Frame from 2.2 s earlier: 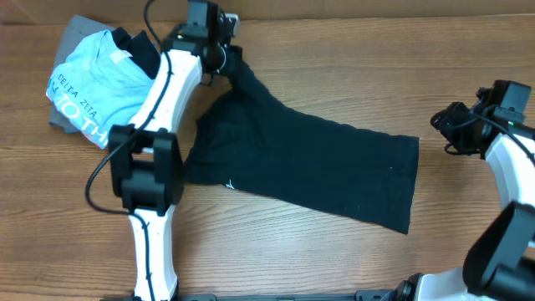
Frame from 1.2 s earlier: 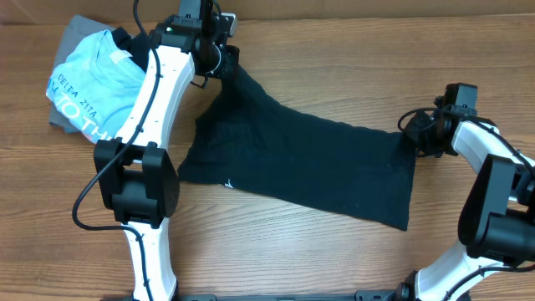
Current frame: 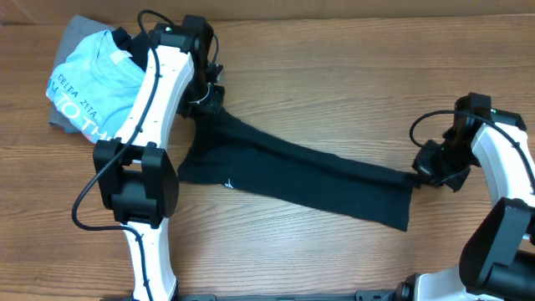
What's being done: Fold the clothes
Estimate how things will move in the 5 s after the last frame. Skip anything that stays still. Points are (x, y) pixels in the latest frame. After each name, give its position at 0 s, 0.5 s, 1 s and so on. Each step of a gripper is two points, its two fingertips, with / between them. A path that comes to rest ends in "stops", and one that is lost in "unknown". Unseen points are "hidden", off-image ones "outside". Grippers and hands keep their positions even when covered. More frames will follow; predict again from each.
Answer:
black t-shirt: (286, 170) (288, 173) (288, 173) (287, 173) (309, 174) (335, 175) (319, 174) (316, 174) (316, 174) (316, 174) (298, 170)
robot's left gripper: (204, 121)/(205, 121) (194, 145)/(201, 146) (191, 132)/(207, 134) (188, 101)/(205, 103) (187, 101)/(202, 103) (182, 101)/(198, 102) (182, 101)/(198, 102) (182, 100)/(203, 102) (209, 105)/(235, 107) (238, 156)/(260, 156) (257, 169)/(276, 169)
robot's right gripper: (419, 182)/(419, 182) (414, 185)/(432, 196) (414, 174)/(437, 195) (393, 193)/(401, 204) (425, 201)/(425, 201) (433, 172)/(433, 172) (360, 166)/(363, 168) (370, 160)/(380, 167) (350, 181)/(354, 183) (350, 186)/(353, 188) (350, 186)/(353, 188)

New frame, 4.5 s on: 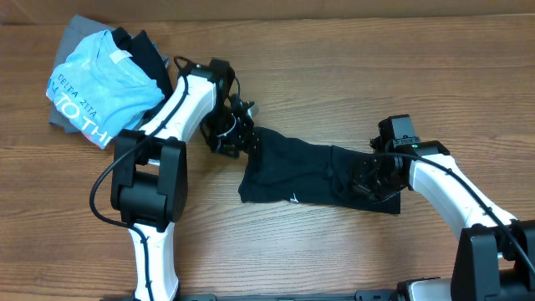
black t-shirt: (316, 174) (298, 170) (280, 167) (274, 166) (285, 171) (297, 175) (304, 181) (305, 187) stops
robot's left gripper: (238, 156)/(260, 156) (257, 169)/(276, 169) (245, 182)/(246, 182) (257, 142)/(257, 142) (312, 173)/(329, 182) (281, 161)/(294, 165) (290, 173)/(296, 174) (280, 184)/(292, 185) (266, 162)/(284, 163) (257, 158)/(276, 160) (257, 159)/(276, 160)
robot's right gripper: (350, 186)/(353, 188) (350, 186)/(353, 188) (354, 184)/(356, 186) (359, 167)/(361, 168) (396, 174)/(405, 180) (371, 158)/(382, 164) (329, 137)/(339, 139) (357, 181)/(363, 183) (327, 181)/(341, 182) (300, 210)/(311, 207) (303, 222)/(303, 221)

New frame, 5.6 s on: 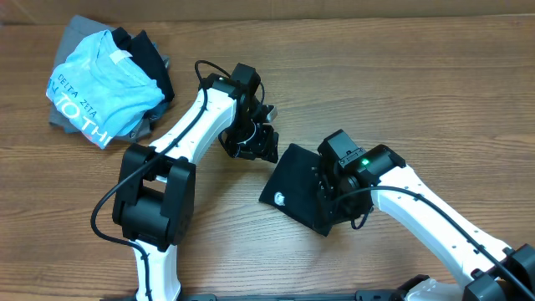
black t-shirt: (303, 188) (303, 189) (312, 192) (324, 196) (324, 197) (323, 200) (311, 180) (244, 125) (126, 70) hidden hidden
robot's left gripper: (255, 158)/(276, 160) (254, 157)/(276, 159) (253, 157)/(277, 159) (253, 154)/(280, 157) (280, 147)/(307, 156) (304, 178)/(321, 184) (313, 194)/(314, 195) (233, 79)/(234, 78) (68, 60)/(87, 47) (17, 94)/(44, 65) (133, 62)/(190, 81)
robot's right gripper: (325, 220)/(334, 218) (322, 165)/(340, 168) (322, 177)/(322, 177) (339, 189)/(356, 194) (347, 198)/(347, 198) (346, 202)/(346, 202) (350, 209)/(351, 209) (344, 158)/(370, 169) (345, 161)/(369, 171) (344, 157)/(368, 166) (360, 125)/(405, 125)

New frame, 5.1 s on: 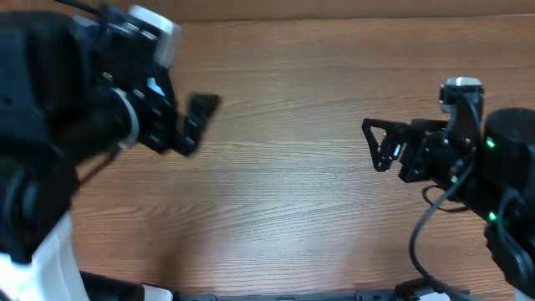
robot's left gripper: (161, 72)/(219, 101) (226, 128)/(275, 165) (229, 135)/(275, 170) (229, 135)/(275, 170) (229, 135)/(275, 170) (229, 135)/(275, 170) (229, 135)/(275, 169) (229, 135)/(275, 169) (226, 127)/(274, 161) (223, 129)/(271, 163) (215, 74)/(266, 108)
robot's right gripper: (366, 125)/(412, 124) (370, 130)/(416, 128) (369, 135)/(414, 134) (389, 108)/(447, 99) (372, 181)/(419, 171) (359, 186)/(398, 179) stops

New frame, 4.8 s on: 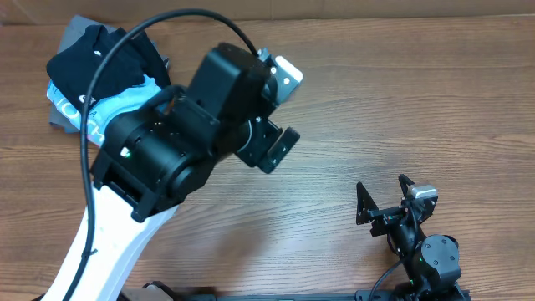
robot's left gripper: (236, 90)/(284, 127) (172, 87)/(225, 113) (139, 145)/(193, 161) (154, 167)/(202, 180) (158, 173)/(203, 183) stops

